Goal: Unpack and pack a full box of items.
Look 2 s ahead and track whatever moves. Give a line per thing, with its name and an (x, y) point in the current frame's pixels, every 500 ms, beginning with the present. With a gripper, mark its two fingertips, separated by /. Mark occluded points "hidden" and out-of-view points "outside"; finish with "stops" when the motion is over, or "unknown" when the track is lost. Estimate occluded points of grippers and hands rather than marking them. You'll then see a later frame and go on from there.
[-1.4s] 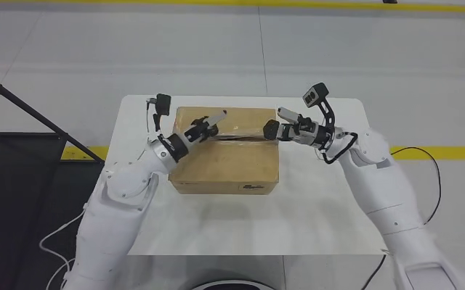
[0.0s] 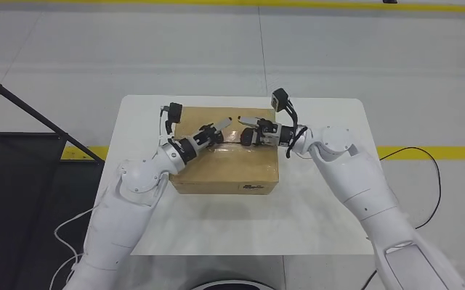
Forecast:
robot's left gripper: (217, 132)/(230, 118) (197, 134)/(202, 116) (194, 135)/(195, 116) (197, 134)/(199, 115) (182, 125)/(177, 107)
robot's right gripper: (239, 117)/(242, 138) (254, 115)/(254, 136) (281, 116)/(275, 137) (289, 121)/(280, 142) (302, 116)/(290, 135)

